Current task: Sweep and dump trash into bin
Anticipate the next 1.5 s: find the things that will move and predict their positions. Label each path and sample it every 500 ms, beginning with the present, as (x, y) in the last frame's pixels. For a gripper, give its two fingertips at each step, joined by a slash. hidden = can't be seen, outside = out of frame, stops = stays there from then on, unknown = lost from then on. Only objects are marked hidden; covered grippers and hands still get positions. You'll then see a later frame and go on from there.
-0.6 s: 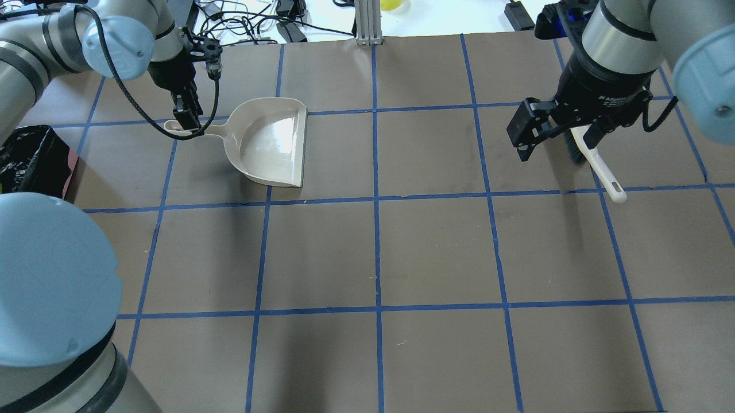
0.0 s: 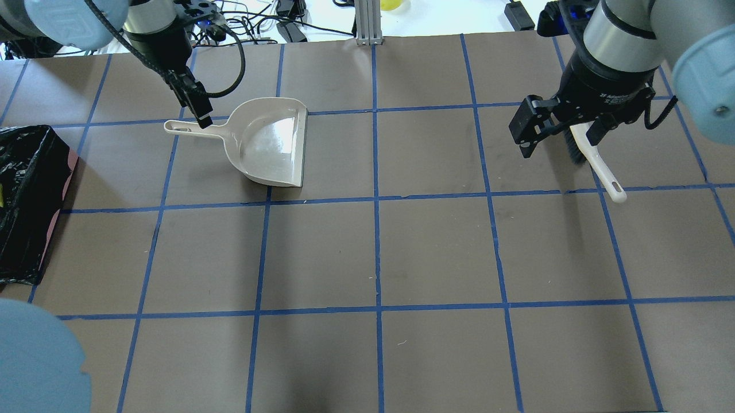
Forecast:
robot's left gripper: (188, 108)/(207, 128) (146, 110)/(185, 124) (132, 116)/(180, 122) (149, 109)/(202, 111)

